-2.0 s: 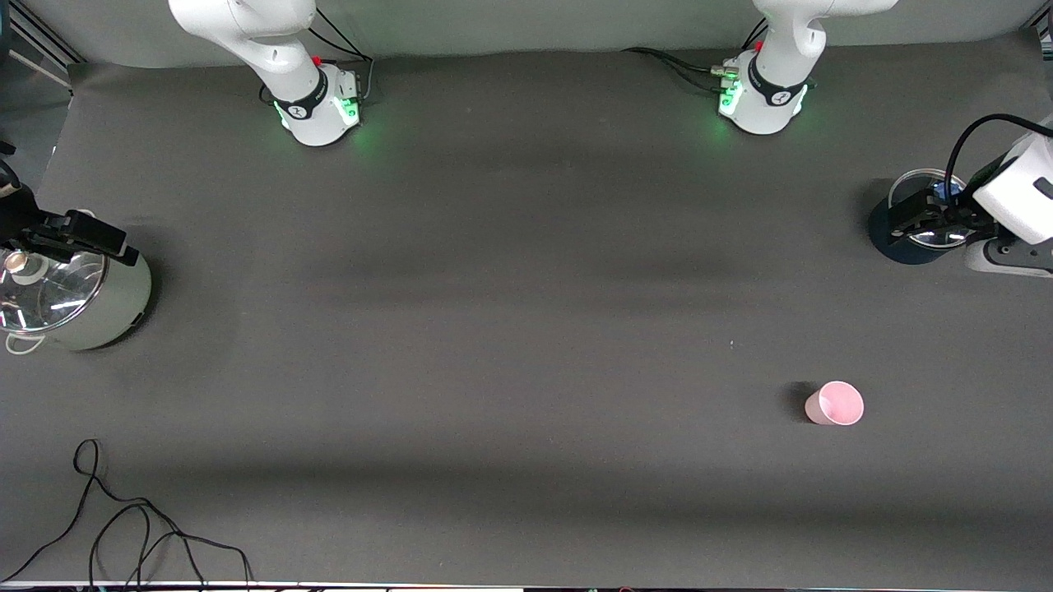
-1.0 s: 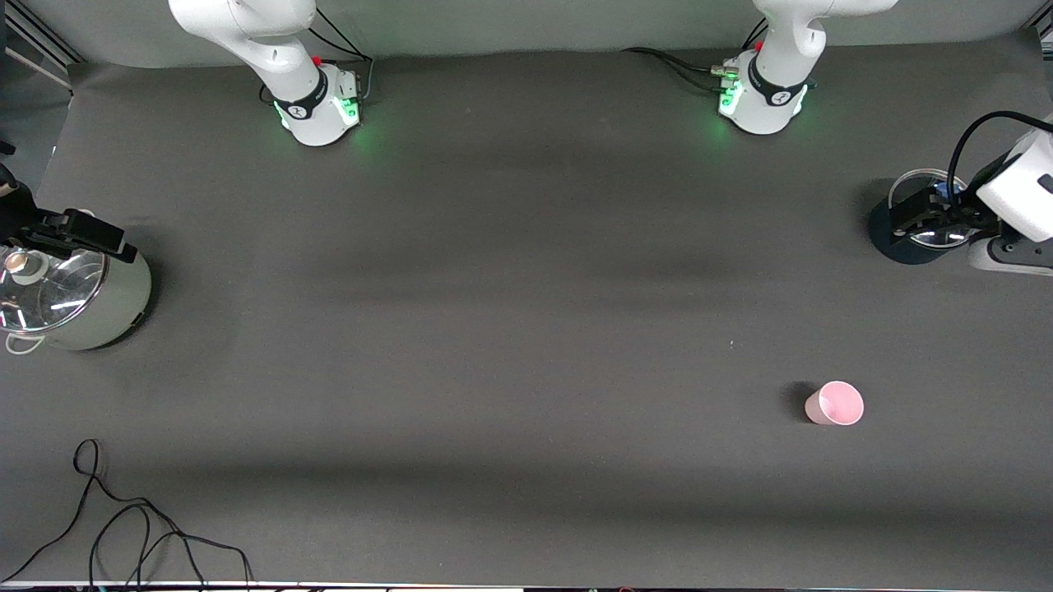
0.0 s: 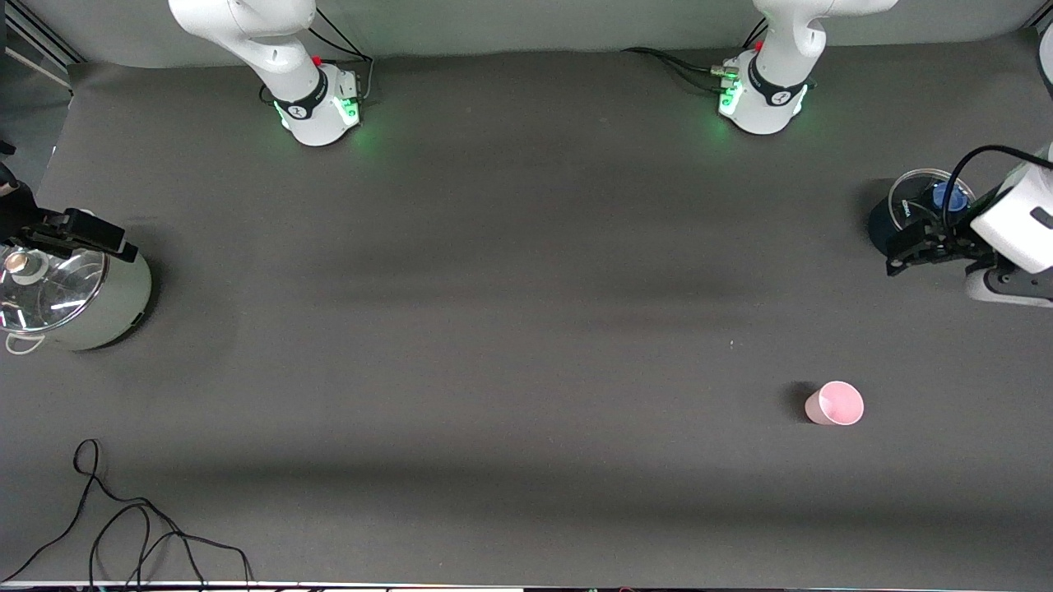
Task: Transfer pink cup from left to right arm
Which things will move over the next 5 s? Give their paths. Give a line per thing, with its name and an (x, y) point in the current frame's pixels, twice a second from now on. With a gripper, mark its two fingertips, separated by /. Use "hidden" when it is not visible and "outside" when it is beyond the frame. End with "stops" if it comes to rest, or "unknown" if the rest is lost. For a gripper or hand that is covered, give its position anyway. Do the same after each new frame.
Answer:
robot's left gripper: (893, 268)/(967, 275) (943, 296)/(1020, 317) (980, 328)/(1039, 365) (957, 365)/(995, 411) (904, 376)/(927, 424) (860, 373)/(878, 418) (838, 375)/(857, 419) (822, 380)/(840, 424) (809, 384)/(827, 428) (809, 393)/(822, 424) (823, 400)/(837, 432)

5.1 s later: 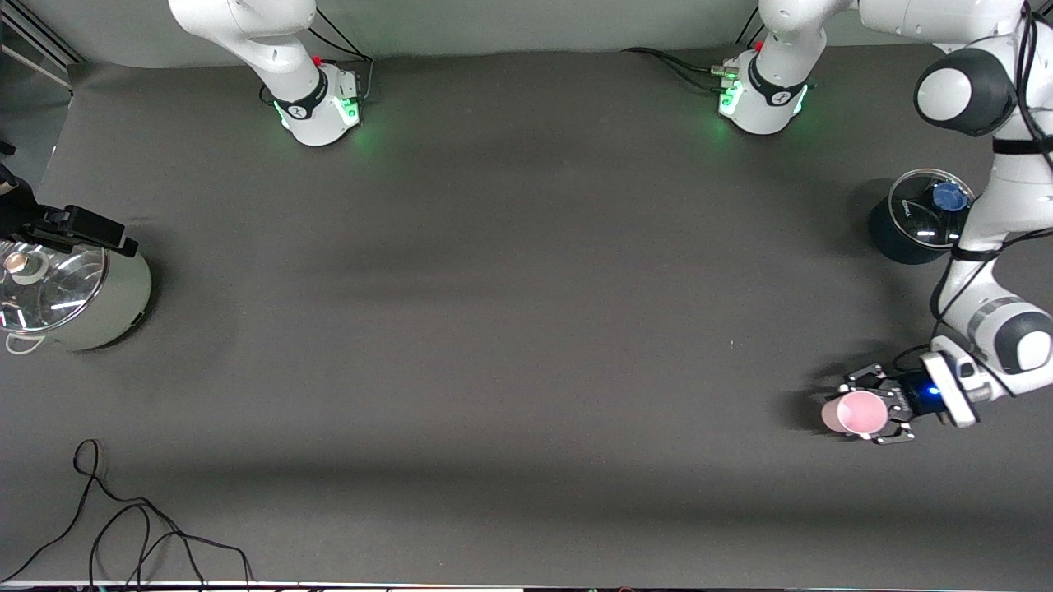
pink cup: (856, 413) (903, 428) (854, 391) (715, 308) (579, 227) (562, 216) (545, 222) stops
robot's left gripper: (830, 403)/(845, 435) (872, 408)/(887, 448) (820, 368)/(837, 409) (681, 297)/(706, 335) (554, 224)/(584, 257) (533, 216)/(571, 243) (514, 225)/(552, 249) (515, 227)/(554, 251) stops
robot's right gripper: (74, 247)/(132, 250) (74, 247)/(132, 250) (74, 248)/(132, 252) (79, 252)/(137, 255) (71, 231)/(130, 233) (119, 221)/(165, 223) (269, 190)/(314, 209) (415, 200)/(464, 226) (473, 205)/(528, 226) (487, 219)/(541, 236) (509, 230)/(527, 235)

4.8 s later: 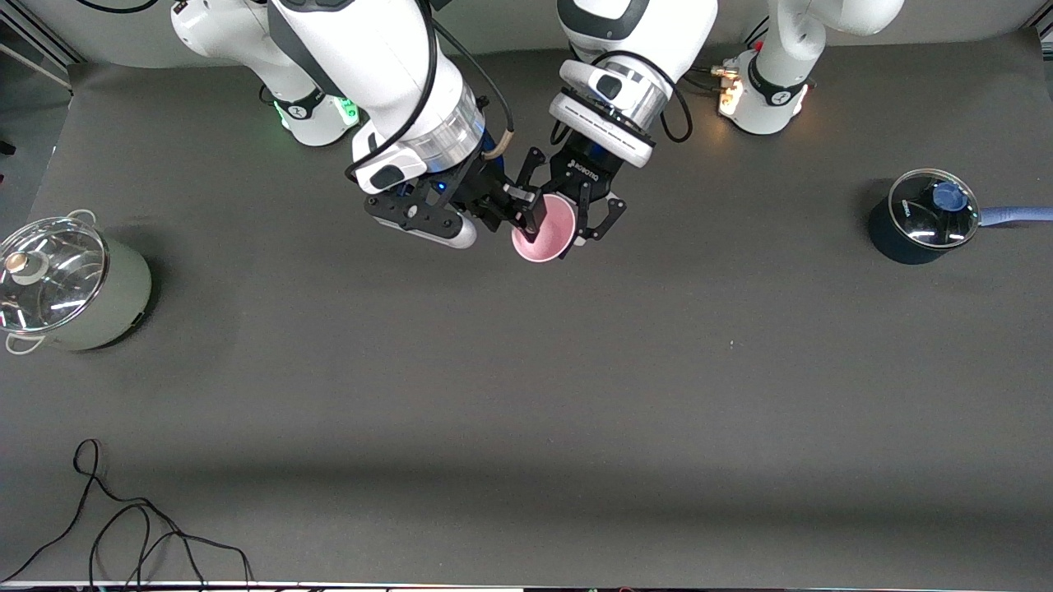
pink cup: (545, 227) (540, 227) (533, 230) (493, 242) (349, 251) (226, 279) (253, 330) (269, 334) (285, 339) (299, 344) (299, 344)
robot's left gripper: (517, 233)/(556, 258) (515, 233)/(554, 258) (515, 232)/(559, 259) (513, 225)/(570, 260) (549, 255)/(607, 285) (606, 313)/(660, 349) (675, 323)/(717, 368) (770, 301)/(796, 351) (858, 249)/(888, 292) (886, 224)/(945, 245) (887, 222)/(956, 228)
robot's right gripper: (498, 226)/(535, 237) (514, 233)/(521, 234) (510, 235)/(516, 236) (484, 248)/(487, 248) (306, 254)/(310, 254) (198, 286)/(201, 286) (239, 337)/(241, 337) (272, 347)/(274, 347) (278, 352)/(292, 352) (227, 314)/(272, 311) (134, 242)/(187, 243)

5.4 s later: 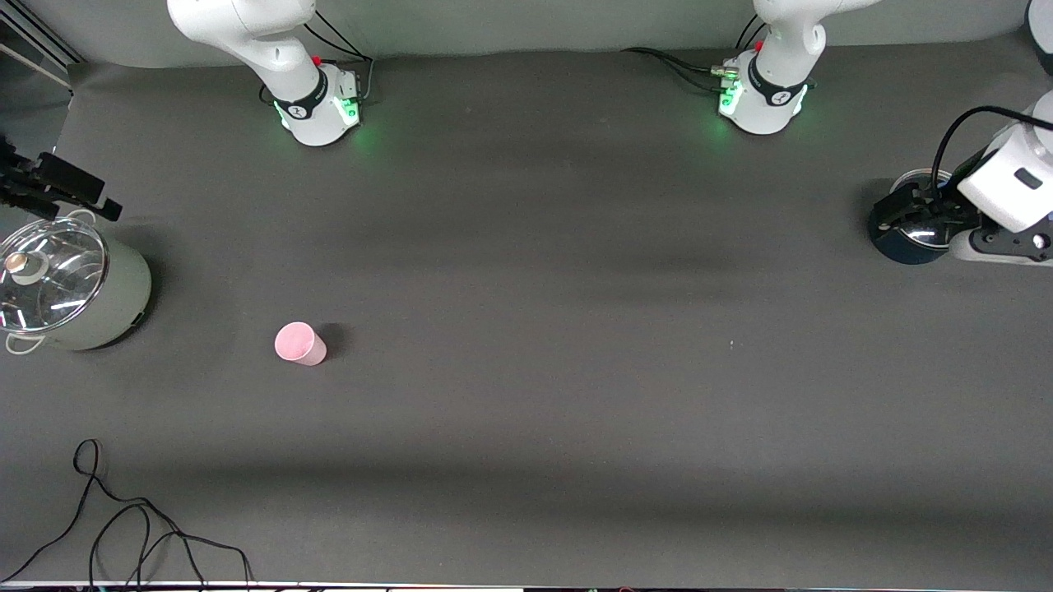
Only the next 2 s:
robot's left gripper: (879, 232)/(949, 237) (870, 255)/(940, 259) (874, 249)/(944, 251) stops
robot's right gripper: (60, 215)/(118, 215) (72, 242)/(133, 240) (86, 241)/(149, 237) (93, 242)/(158, 237) (97, 244)/(162, 239)

